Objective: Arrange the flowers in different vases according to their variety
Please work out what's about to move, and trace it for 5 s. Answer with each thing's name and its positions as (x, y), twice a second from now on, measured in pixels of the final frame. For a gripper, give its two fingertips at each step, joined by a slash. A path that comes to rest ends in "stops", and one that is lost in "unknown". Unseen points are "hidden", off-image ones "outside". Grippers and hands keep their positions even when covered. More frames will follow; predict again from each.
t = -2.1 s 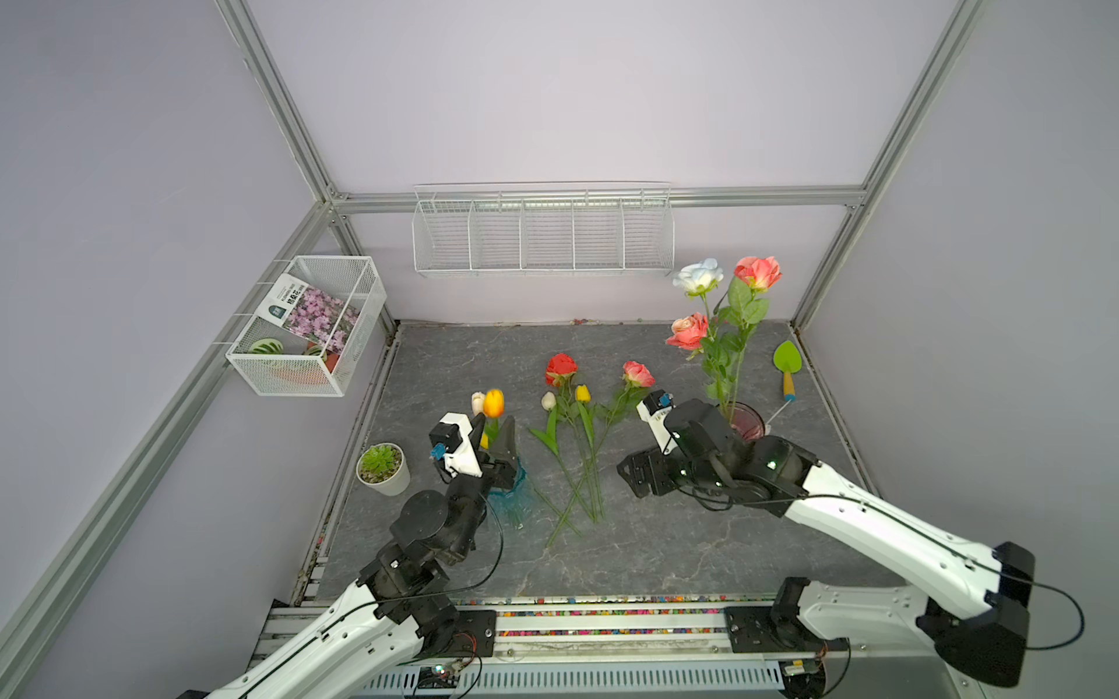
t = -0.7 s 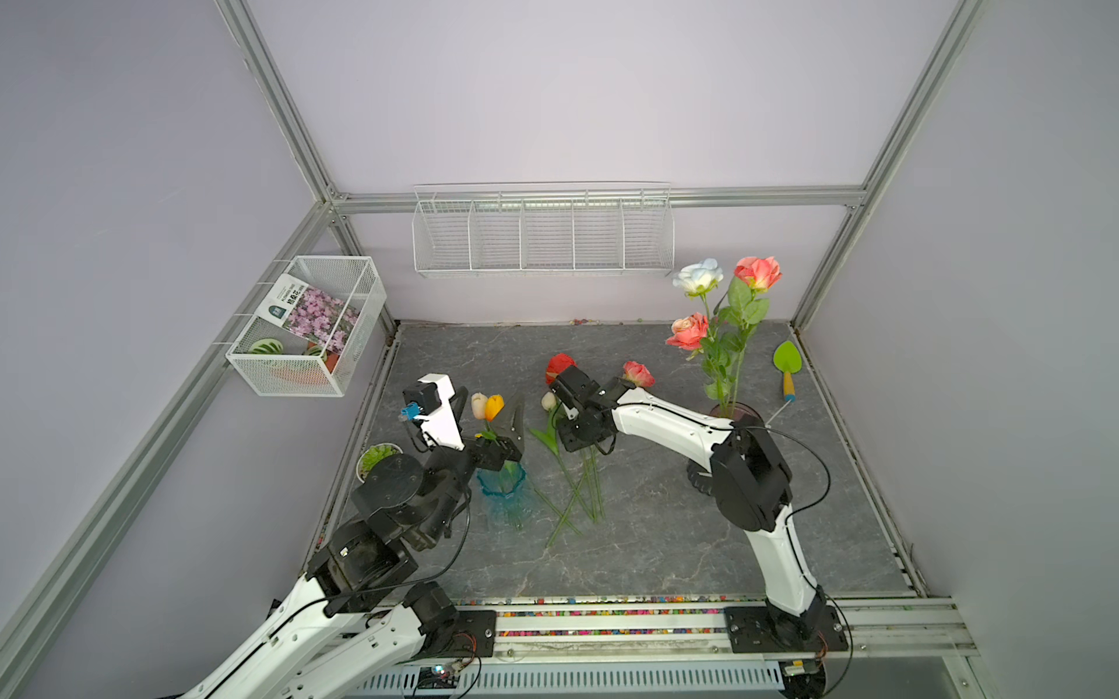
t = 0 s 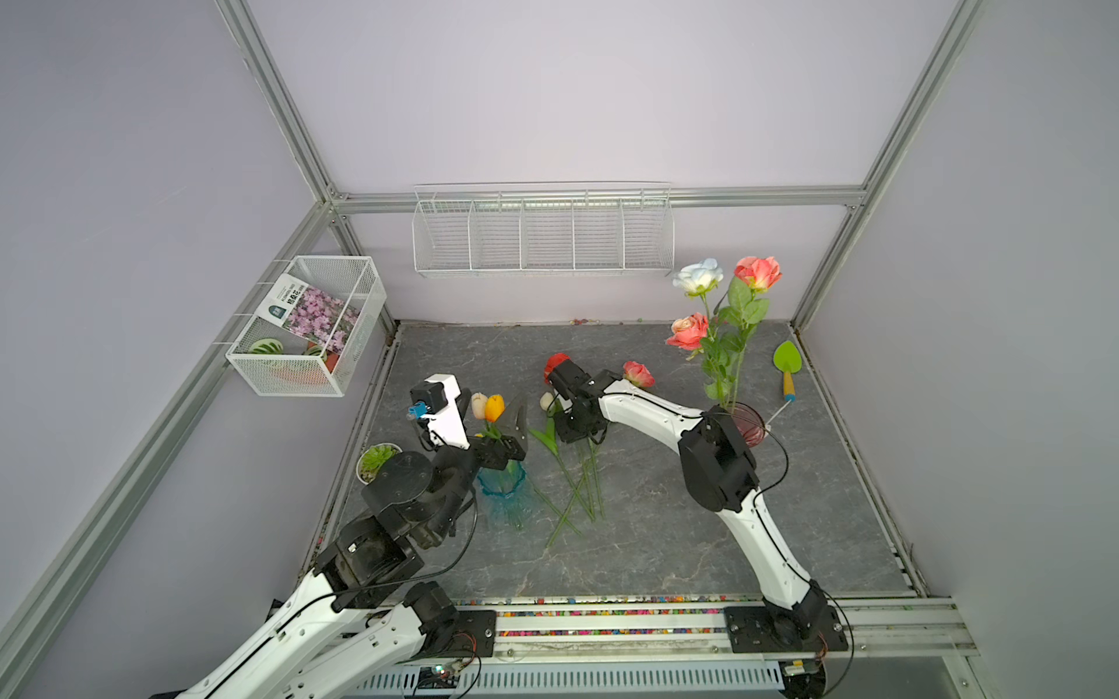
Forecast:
red rose: (572, 423) (575, 414) (575, 332) (704, 264) (769, 273) (769, 310) (759, 355) (752, 378) stops
robot's left gripper: (471, 390)/(525, 394) (472, 392)/(526, 396) (485, 391)/(538, 396) (502, 379)/(555, 387) (511, 377)/(563, 386) (526, 376)/(577, 386) (556, 363)/(607, 371) (584, 379)/(633, 375) (607, 404)/(638, 398) (599, 434)/(620, 429) (596, 449)/(616, 443)
robot's right gripper: (565, 436)/(576, 432) (573, 425)/(574, 424) (579, 362)/(581, 361) (699, 323)/(701, 322) (767, 323)/(770, 322) (747, 348)/(750, 348) (738, 379)/(753, 378) (729, 388)/(752, 387) (719, 429)/(756, 425) (708, 450)/(743, 444) (706, 453)/(740, 448)

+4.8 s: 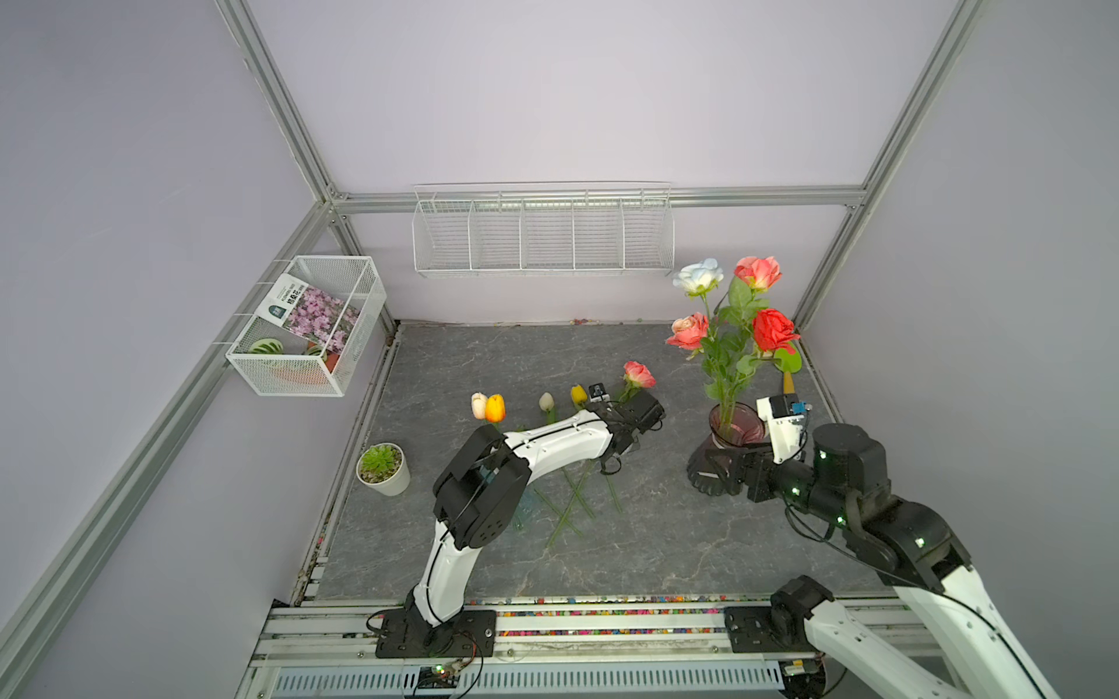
yellow tulip: (594, 440) (595, 440) (597, 438) (600, 406) (575, 359) (518, 357) (490, 387) (491, 409) (497, 428) (502, 447) (504, 451)
robot's left gripper: (599, 444)/(619, 438) (597, 449)/(612, 445) (604, 451)/(608, 449) (606, 436)/(607, 436) (576, 379)/(578, 379) (520, 384)/(522, 385) (484, 412)/(487, 412) (493, 430)/(518, 433) (489, 418)/(532, 426) (481, 419)/(532, 432) (477, 419)/(528, 430)
robot's right gripper: (706, 453)/(741, 448) (706, 453)/(741, 448) (706, 454)/(740, 449) (706, 454)/(740, 449) (697, 458)/(729, 453) (688, 455)/(718, 451) (670, 459)/(700, 453) (656, 464)/(687, 457) (626, 462)/(659, 456) (568, 454)/(592, 449) (552, 472)/(569, 464)

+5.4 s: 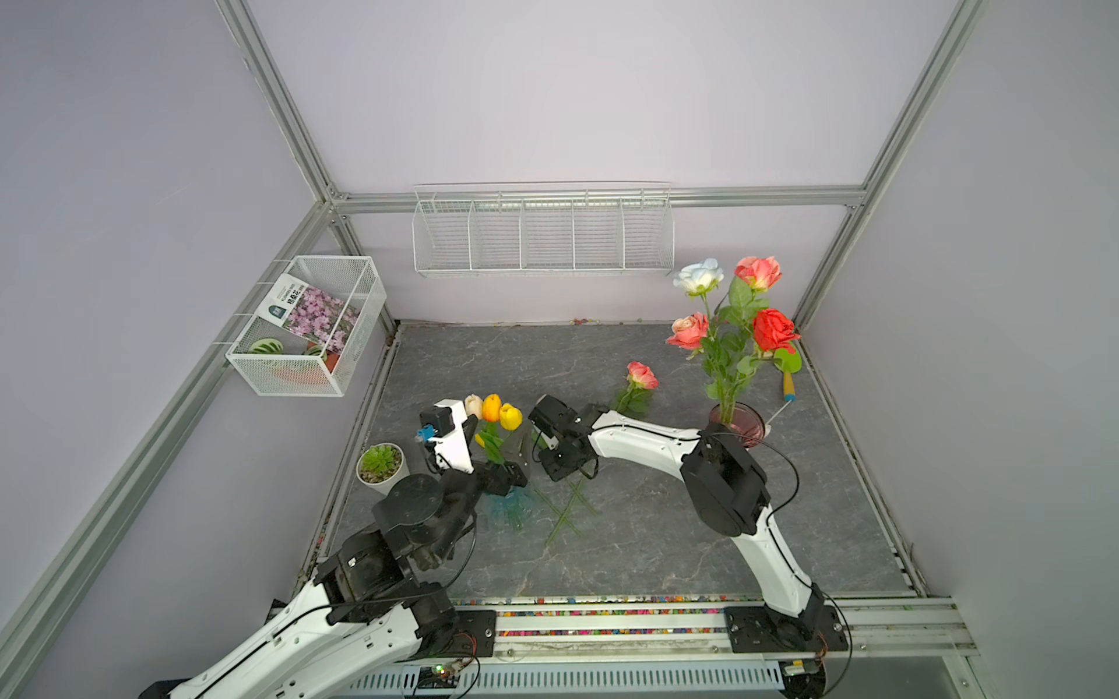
white tulip: (558, 449) (570, 422) (577, 381) (541, 372) (474, 379) (466, 397) (467, 431) (470, 474) (474, 485) (485, 495) (486, 496)
robot's left gripper: (478, 416)/(530, 422) (456, 365)/(511, 358) (419, 374)/(454, 346) (422, 413)/(442, 376) (432, 428)/(446, 392) (439, 434)/(451, 402) (450, 438)/(463, 408) (460, 442)/(474, 414) (486, 459)/(500, 432) (494, 467)/(509, 440) (507, 459)/(523, 434)
robot's right gripper: (556, 468)/(559, 466) (573, 442)/(574, 441) (594, 412)/(595, 412) (546, 420)/(546, 419) (481, 425)/(482, 424) (461, 428)/(462, 427) (477, 460)/(479, 457) (486, 472)/(505, 451) (537, 466)/(558, 448) (579, 462)/(605, 449) (593, 466)/(624, 454)

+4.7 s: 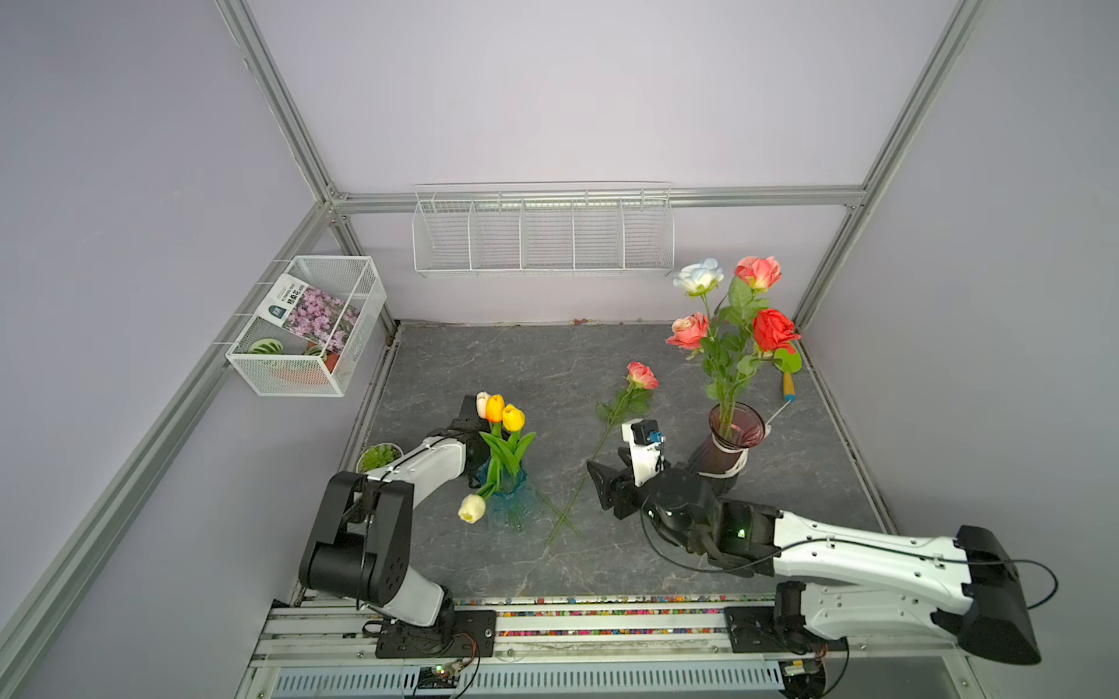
pink rose: (607, 433) (607, 433) (607, 433) (607, 433) (606, 432) (602, 418) (603, 359) (652, 260) (760, 230) (759, 265) (774, 308)
yellow tulip: (521, 479) (533, 453) (537, 451) (537, 451) (537, 451) (537, 451) (537, 451) (537, 451) (537, 451) (538, 451) (548, 443)
robot's left gripper: (501, 475)/(517, 449) (521, 440)/(535, 419) (512, 420)/(530, 399) (493, 433)/(512, 412) (506, 439)/(526, 418) (510, 440)/(529, 419) (506, 441)/(534, 411) (515, 441)/(542, 412) (526, 449)/(553, 423) (538, 453)/(560, 431) (546, 446)/(560, 433)
robot's right gripper: (588, 464)/(618, 451) (601, 466)/(633, 457) (596, 462)/(627, 459) (586, 436)/(612, 438) (598, 435)/(617, 438) (595, 428)/(596, 428) (589, 362)/(590, 362) (639, 306)/(640, 305) (738, 296)/(740, 295) (750, 314)/(752, 313) (749, 354)/(751, 354)

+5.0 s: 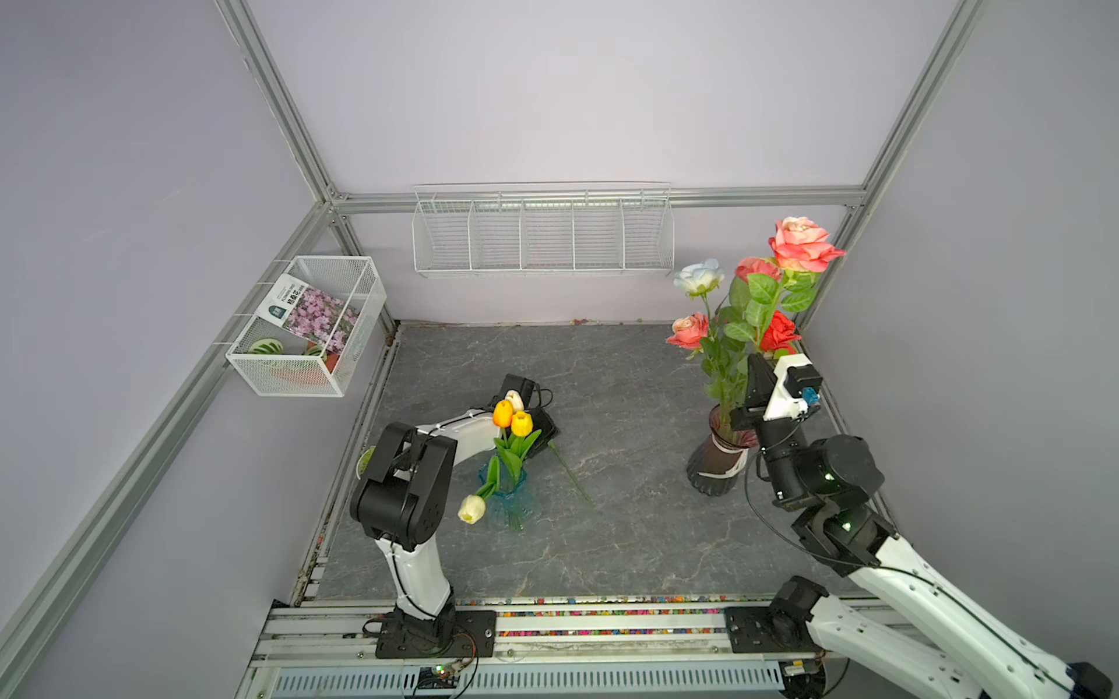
pink rose: (775, 311) (766, 370) (814, 385) (826, 389) stops
yellow tulip: (549, 442) (554, 435) (543, 416) (512, 372) (458, 302) (405, 319) (407, 355) (433, 389) (456, 405) (481, 436) (489, 444)
robot's left gripper: (547, 446)/(560, 433) (554, 437)/(555, 436) (549, 412)/(550, 412) (519, 362)/(520, 362) (467, 299)/(468, 298) (415, 328)/(416, 328) (406, 380)/(407, 379) (440, 405)/(441, 405) (467, 416)/(469, 415) (468, 420)/(483, 418) (445, 419)/(471, 413)
robot's right gripper: (751, 356)/(752, 355) (732, 375)/(763, 373) (716, 387)/(770, 379) (681, 408)/(727, 395) (664, 421)/(704, 407) (656, 429)/(695, 416) (652, 436)/(689, 423) (649, 440)/(686, 428) stops

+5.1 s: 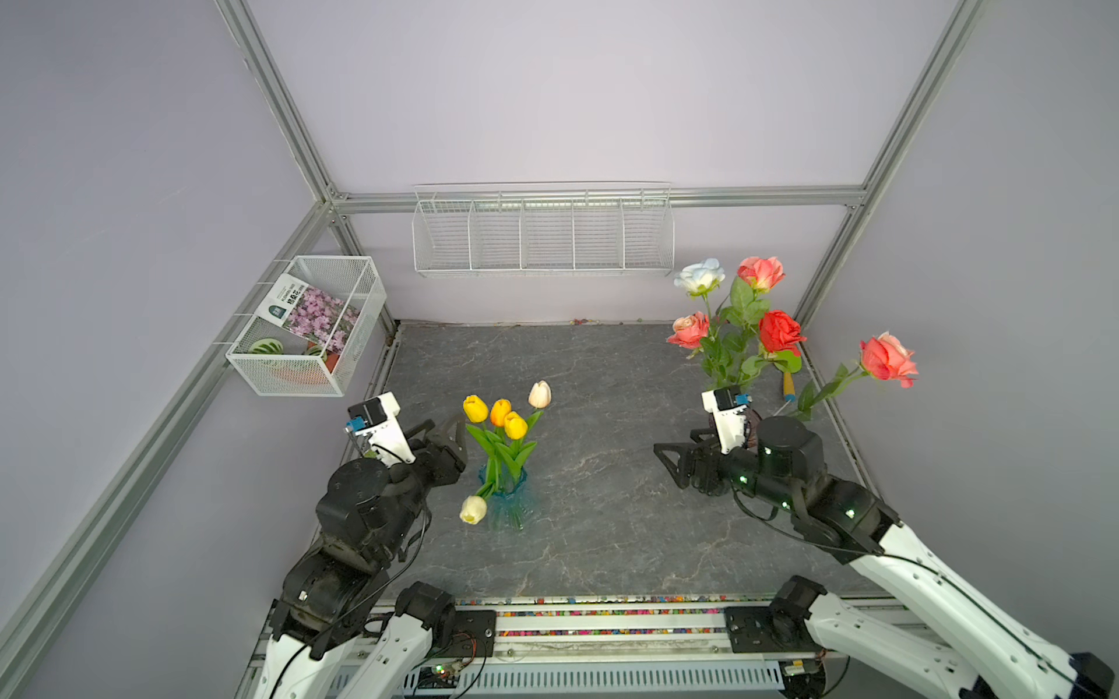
robot's left gripper: (433, 421)/(462, 413) (373, 462)/(410, 429) (395, 496)/(428, 455) (387, 496)/(413, 452) (394, 470)/(426, 435) (408, 435)/(448, 417) (424, 413)/(464, 407) (431, 410)/(471, 409) stops
robot's right gripper: (655, 447)/(690, 434) (722, 451)/(763, 441) (778, 464)/(829, 467) (793, 458)/(853, 476) (820, 453)/(865, 489) (815, 436)/(849, 471) (783, 415)/(826, 435) (757, 411)/(801, 422) (731, 422)/(774, 427) (720, 413)/(762, 413) (720, 415)/(761, 414)

